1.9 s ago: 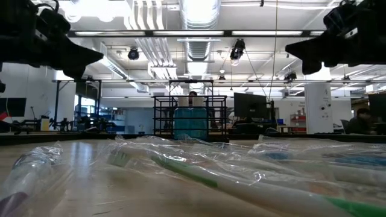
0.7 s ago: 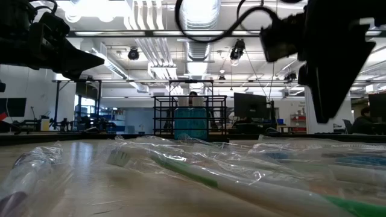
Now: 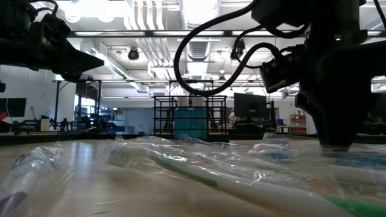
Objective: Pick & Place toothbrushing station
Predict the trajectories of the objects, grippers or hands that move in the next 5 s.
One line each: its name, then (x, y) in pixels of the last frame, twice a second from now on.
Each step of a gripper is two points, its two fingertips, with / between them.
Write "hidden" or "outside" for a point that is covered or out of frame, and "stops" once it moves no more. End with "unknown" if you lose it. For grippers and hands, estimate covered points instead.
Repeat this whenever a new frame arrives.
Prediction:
wrapped white and purple toothbrush: (333, 148) (311, 116) (258, 40) (236, 37) (210, 51) (212, 56) (212, 66) (210, 77) (210, 89) (211, 93) (211, 97)
robot's right gripper: (343, 168)/(336, 166) (291, 111)/(290, 111) (251, 23)/(251, 23) (240, 23)/(240, 23) (206, 45)/(206, 45) (211, 46)/(211, 46) (214, 58)/(214, 58) (214, 68)/(214, 68) (213, 81)/(213, 81) (213, 94)/(213, 94) (213, 90)/(214, 91)

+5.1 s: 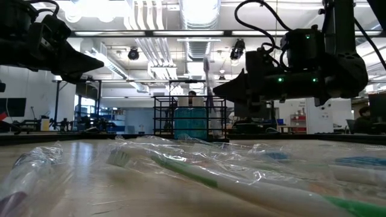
robot's left gripper: (101, 69)/(101, 68) (102, 63)/(102, 63) (102, 64)/(101, 64) (102, 57)/(101, 56) (101, 48)/(101, 47) (99, 63)/(99, 62) (100, 60)/(100, 60) (103, 52)/(103, 52) (103, 52)/(103, 51) (104, 47)/(104, 46) (104, 46)/(104, 46)
robot's right gripper: (214, 90)/(215, 93) (238, 77)/(240, 85) (267, 57)/(265, 65) (271, 67)/(271, 67) (268, 67)/(268, 67) (253, 74)/(253, 74) (293, 45)/(293, 46) (365, 76)/(349, 84) outside/(364, 108) outside/(376, 167) outside

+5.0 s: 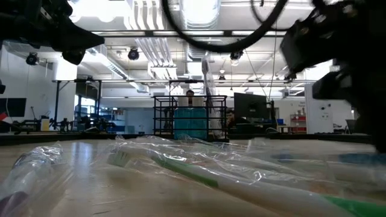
wrapped white and blue toothbrush: (364, 159) (317, 62) (261, 2) (210, 3) (195, 3) (194, 2) (194, 2) (191, 2) (159, 3) (124, 18) (111, 38)
robot's left gripper: (104, 46)/(104, 46) (107, 48)/(107, 48) (116, 26)/(113, 20) (133, 1)/outside (154, 1)/outside outside outside outside outside (119, 4)/(118, 3) (112, 26)/(111, 25)
robot's right gripper: outside (329, 70)/(327, 70) outside outside outside outside (192, 2)/(192, 2) (192, 1)/(192, 2) outside (262, 6)/(262, 6) (277, 34)/(277, 34)

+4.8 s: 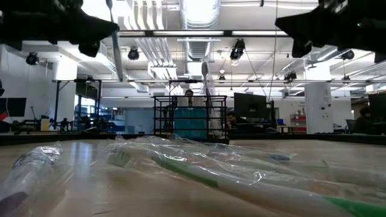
wrapped white and blue toothbrush: (115, 37) (105, 39) (100, 14) (138, 7) (157, 39) (167, 65) (170, 82) (171, 92) (171, 98) stops
robot's left gripper: (115, 24)/(114, 23) (105, 31)/(105, 30) (102, 9)/(102, 7) outside (163, 28)/(163, 28) (171, 57)/(171, 56) (176, 77)/(176, 77) (176, 88)/(176, 87) (175, 84)/(176, 79) (157, 40)/(154, 27) (108, 35)/(108, 35)
robot's right gripper: (275, 22)/(275, 22) (278, 41)/(278, 41) (277, 40)/(277, 41) (277, 37)/(277, 37) stops

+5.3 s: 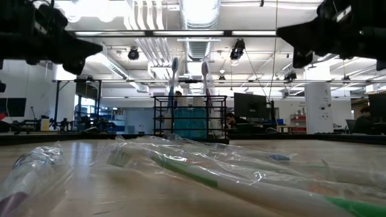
wrapped white and purple toothbrush: (25, 178) (25, 178) (25, 178) (29, 178) (35, 178) (37, 178) (41, 177) hidden hidden hidden (268, 1)
wrapped white and green toothbrush: (250, 187) (250, 187) (250, 187) (251, 187) (252, 186) (254, 186) (261, 182) (271, 173) (281, 163) stops
robot's left gripper: (100, 54)/(100, 54) (100, 64)/(99, 64) (99, 66)/(99, 66) (92, 72)/(92, 71) (89, 66)/(88, 66) (89, 65)/(89, 64) (90, 65)/(90, 64) (92, 55)/(92, 54) stops
robot's right gripper: (276, 31)/(276, 31) (217, 27)/(217, 27) (114, 36)/(114, 37) (8, 97)/(35, 111) (2, 104)/(50, 124) (46, 148)/(83, 154) (89, 166)/(105, 163) (83, 109)/(84, 109) outside outside outside

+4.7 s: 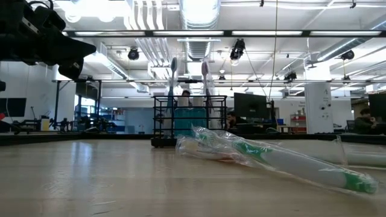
wrapped white and purple toothbrush: hidden (268, 1) (294, 15) (287, 9) (281, 2) (243, 1) (222, 19) (222, 41) (214, 65) (209, 85) (209, 95)
robot's right gripper: outside outside (300, 1)/(300, 1) (303, 15)/(303, 15) outside outside (219, 8)/(219, 8) (227, 28)/(227, 28) (214, 55)/(214, 55) (212, 72)/(212, 72) (212, 84)/(212, 84)

